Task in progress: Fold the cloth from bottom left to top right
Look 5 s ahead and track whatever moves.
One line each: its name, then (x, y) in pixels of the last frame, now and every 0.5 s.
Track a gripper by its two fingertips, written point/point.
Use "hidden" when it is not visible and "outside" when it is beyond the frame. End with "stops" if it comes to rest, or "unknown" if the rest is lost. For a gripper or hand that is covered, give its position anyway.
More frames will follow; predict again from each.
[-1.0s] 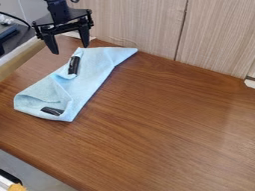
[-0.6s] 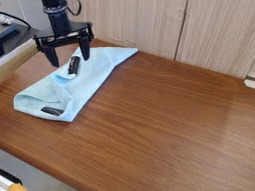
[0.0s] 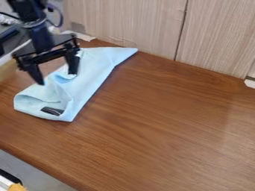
light blue cloth: (73, 82) (73, 82) (73, 82) (73, 83) (74, 82) (75, 80) (82, 76) (90, 70) (93, 69) stops
black robot gripper: (42, 85)/(73, 75) (25, 107)/(57, 92) (31, 119)/(61, 105) (41, 120)/(59, 116) (46, 114)/(56, 113) (46, 102)/(53, 101) (68, 85)/(75, 84) (96, 67)/(102, 65) (106, 67)/(112, 64) (107, 72)/(114, 69) (105, 74)/(118, 70)

